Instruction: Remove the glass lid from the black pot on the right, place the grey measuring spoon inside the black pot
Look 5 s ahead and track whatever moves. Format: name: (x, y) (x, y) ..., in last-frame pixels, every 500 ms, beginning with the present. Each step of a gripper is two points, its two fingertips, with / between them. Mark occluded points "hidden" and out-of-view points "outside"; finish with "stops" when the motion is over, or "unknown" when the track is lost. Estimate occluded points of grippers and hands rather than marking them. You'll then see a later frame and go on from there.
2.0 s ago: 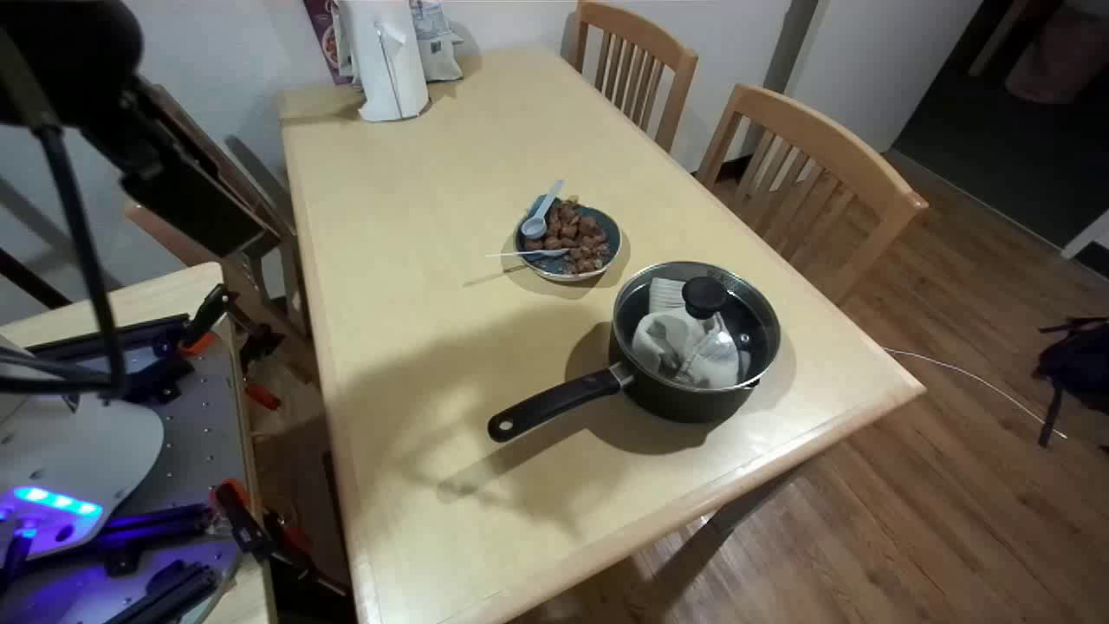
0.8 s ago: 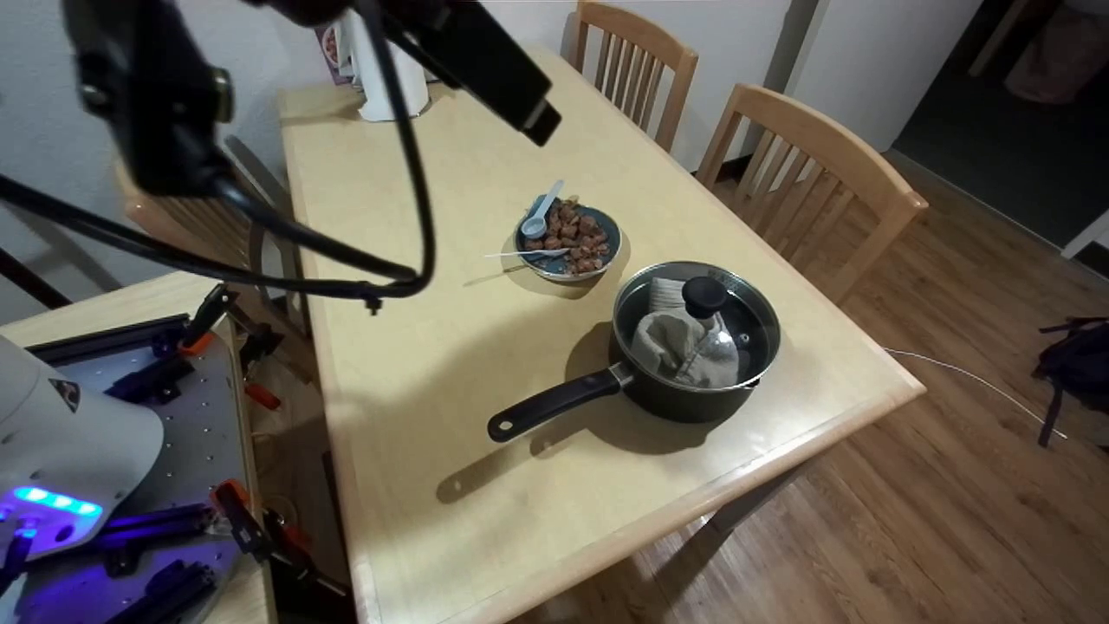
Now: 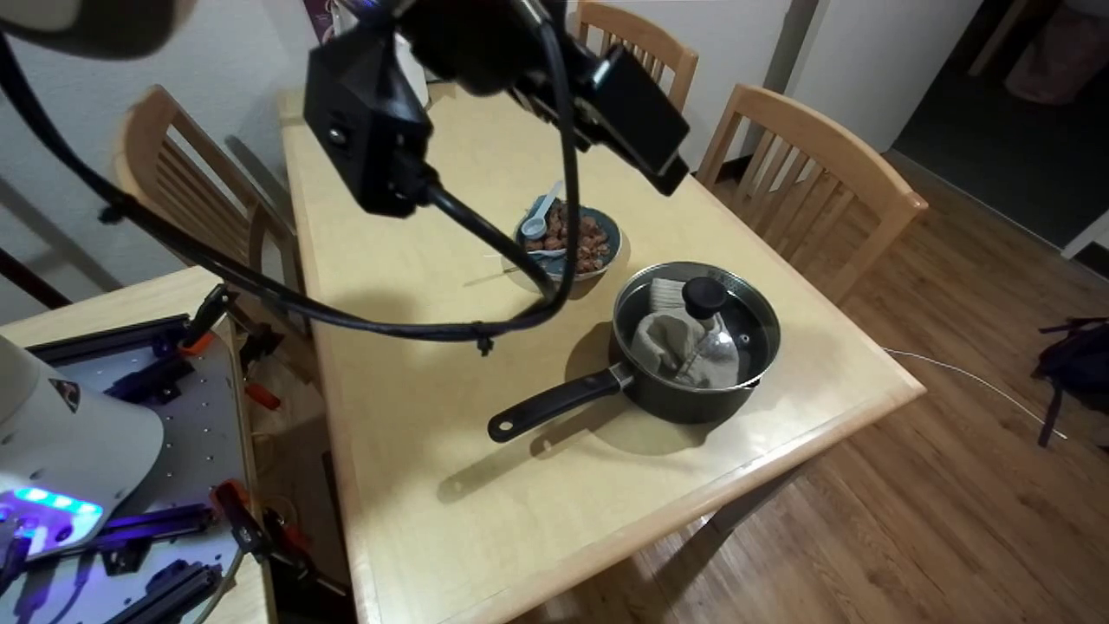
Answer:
gripper: (671, 179)/(594, 141) (680, 266)/(611, 224) (614, 314)/(552, 267) (618, 301)/(555, 257) (664, 269)/(600, 231) (729, 297)/(664, 244) (727, 305)/(663, 253) (730, 298)/(664, 257) (747, 328)/(677, 290) (738, 318)/(670, 282) (725, 307)/(668, 280)

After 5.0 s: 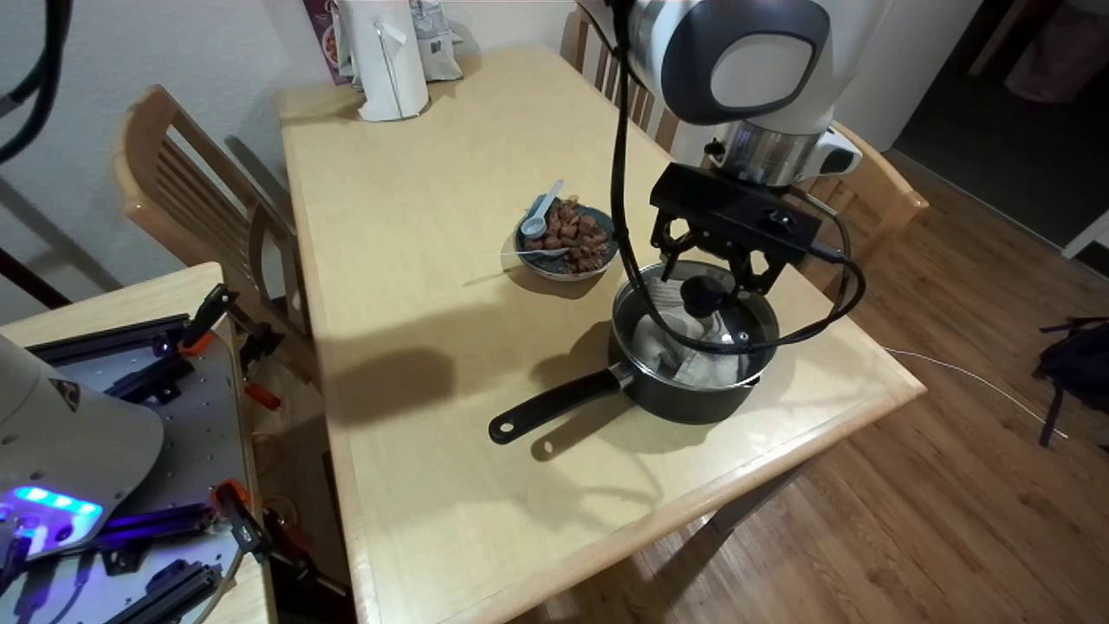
glass lid with black knob: (695, 324) (693, 324) (696, 312) (699, 279) (675, 243) (626, 231) (611, 217) (598, 206) (592, 217) (580, 209) (561, 195)
gripper: (725, 307)/(668, 280) (724, 306)/(683, 287) (726, 289)/(685, 271) (730, 247)/(687, 233) (706, 210)/(664, 200) (647, 201)/(609, 196) (634, 192)/(596, 190) (621, 171)/(583, 171) (611, 186)/(575, 186) (604, 168)/(569, 172) (582, 127)/(551, 135)

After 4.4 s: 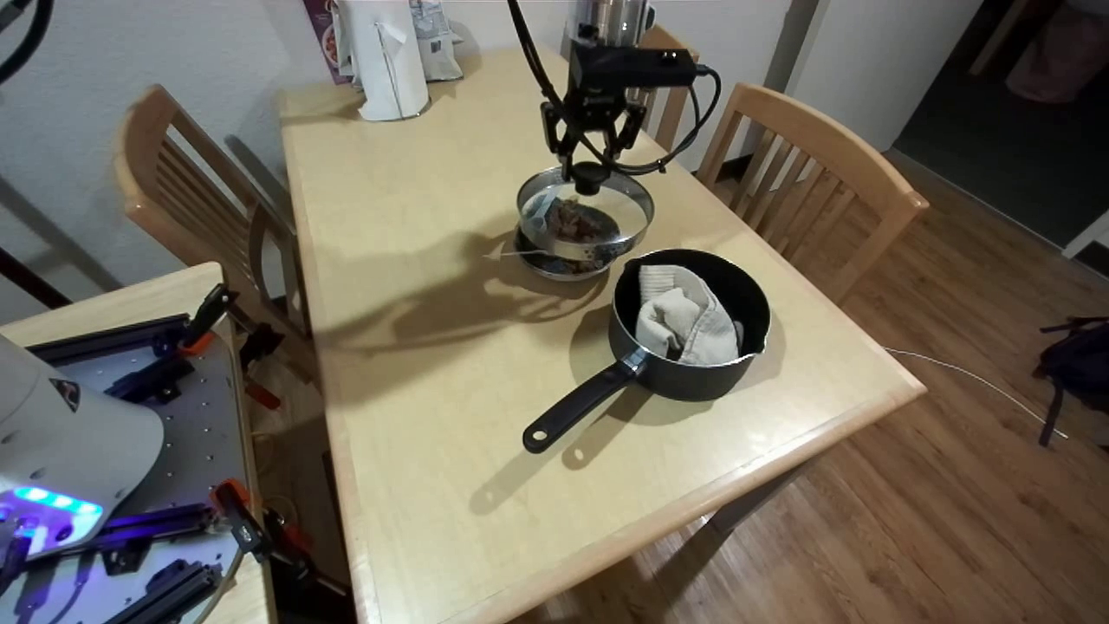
glass lid with black knob: (584, 211) (565, 198) (545, 184) (531, 175) (509, 171) (506, 159) (503, 147) (479, 153) (485, 177) (493, 192) (497, 196)
grey measuring spoon: (541, 213) (541, 213) (541, 213) (541, 213) (537, 213) (520, 222) (513, 225) (513, 225) (513, 225) (512, 241) (524, 267)
small white measuring spoon: (534, 253) (534, 253) (534, 253) (534, 253) (534, 253) (534, 253) (534, 253) (534, 253) (534, 253) (537, 254) (556, 264)
gripper: (603, 177)/(569, 179) (592, 131)/(560, 139) (548, 138)/(522, 147) (544, 140)/(519, 148) (514, 139)/(494, 148) (507, 126)/(489, 136) (510, 111)/(493, 121) (479, 118)/(465, 126) (488, 151)/(474, 157) (498, 158)/(485, 163) (495, 176)/(482, 179)

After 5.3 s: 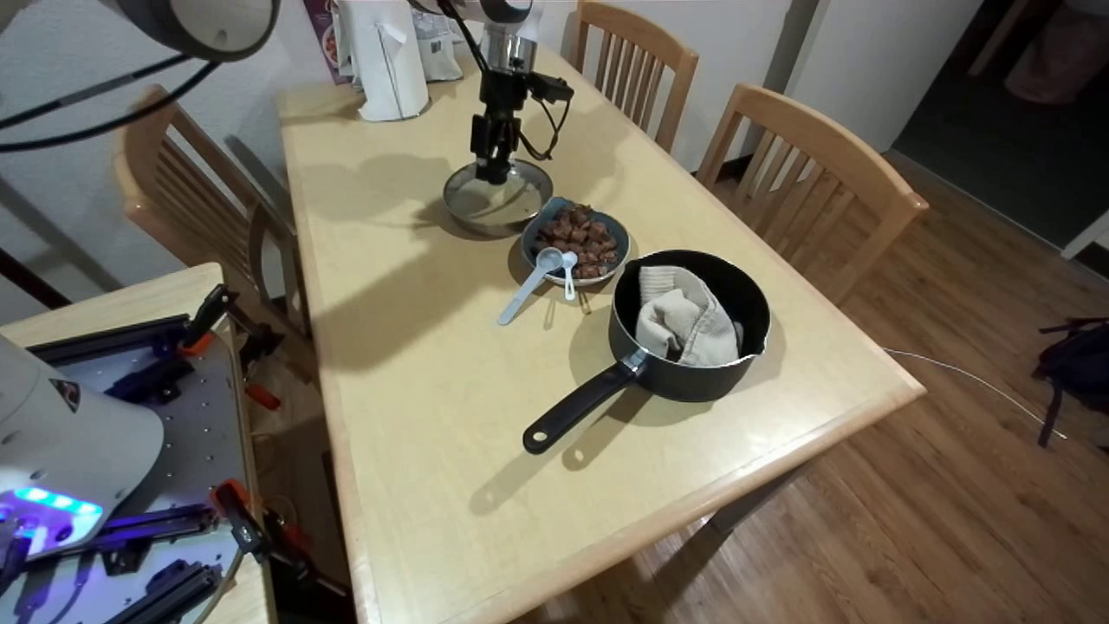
gripper: (499, 175)/(482, 179) (516, 143)/(493, 149) (580, 121)/(546, 132) (649, 159)/(604, 170) (639, 185)/(591, 190) (644, 181)/(596, 188) (666, 155)/(616, 172) (637, 170)/(587, 186) (634, 166)/(584, 183) (642, 179)/(594, 198) (629, 190)/(583, 208)

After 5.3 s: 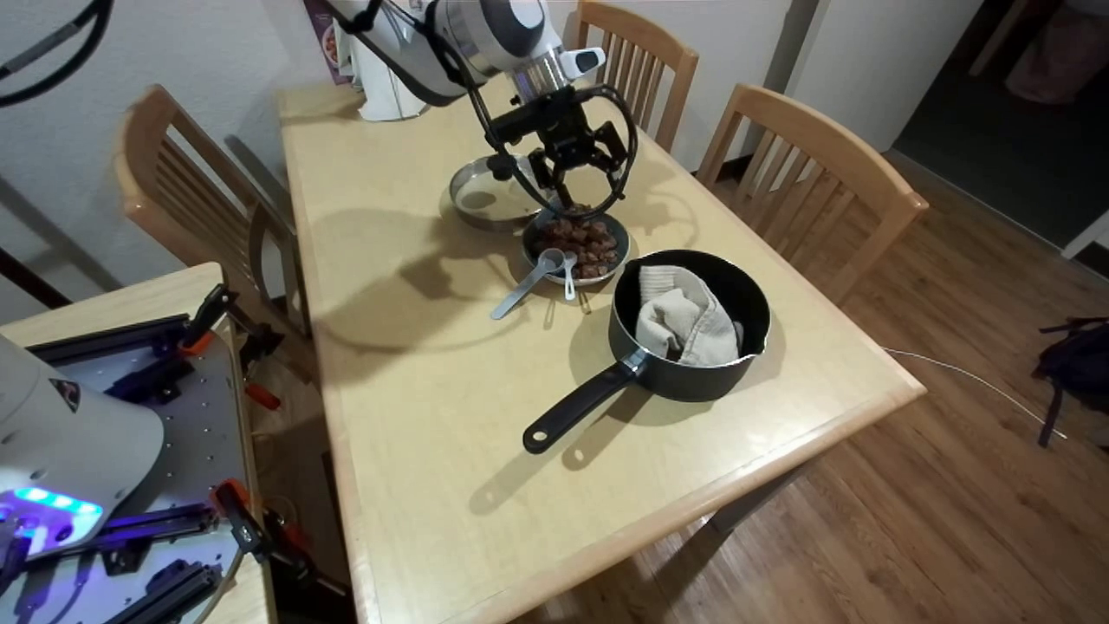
gripper: (617, 194)/(572, 206) (610, 196)/(565, 202) (579, 193)/(533, 191) (549, 203)/(500, 189) (519, 248)/(474, 227) (519, 283)/(481, 260) (537, 283)/(500, 259) (544, 279)/(507, 257) (559, 290)/(524, 267) (549, 294)/(528, 280) (543, 287)/(540, 285)

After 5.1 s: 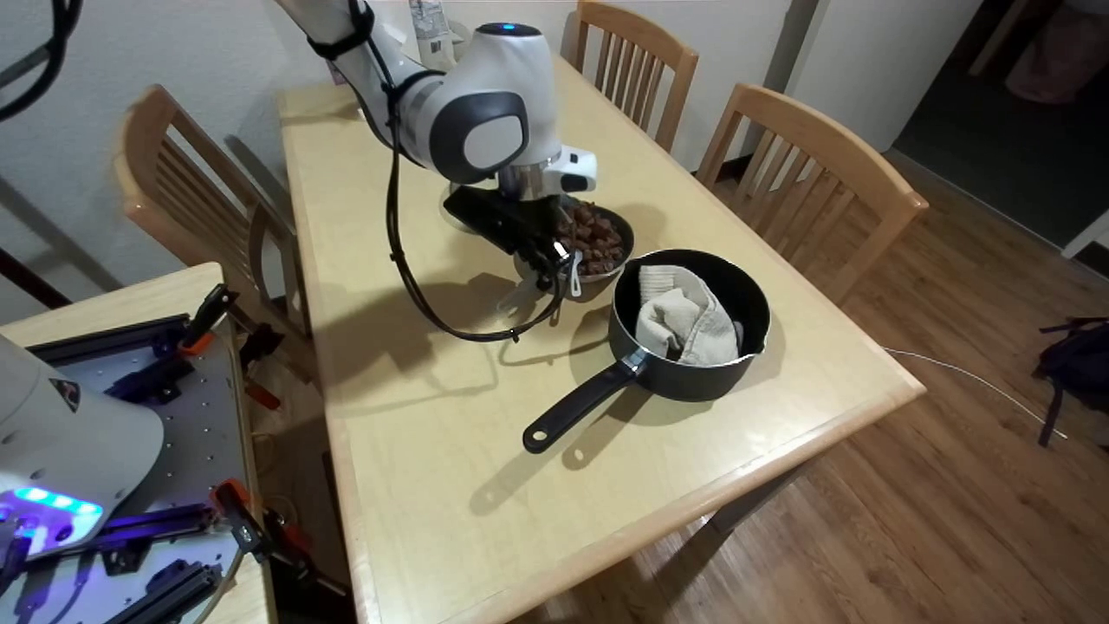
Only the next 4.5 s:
grey measuring spoon: (537, 277) (534, 240) (543, 215) (583, 186) (640, 166) (606, 183) (596, 205) (602, 224) (610, 241) (619, 258)
gripper: (545, 288)/(544, 286) (550, 254)/(549, 253) (561, 231)/(560, 229) (601, 203)/(599, 202) (658, 190)/(656, 188) (619, 214)/(618, 212) (598, 233)/(597, 230) (574, 246)/(573, 244) (611, 273)/(611, 271) (611, 281)/(610, 279)

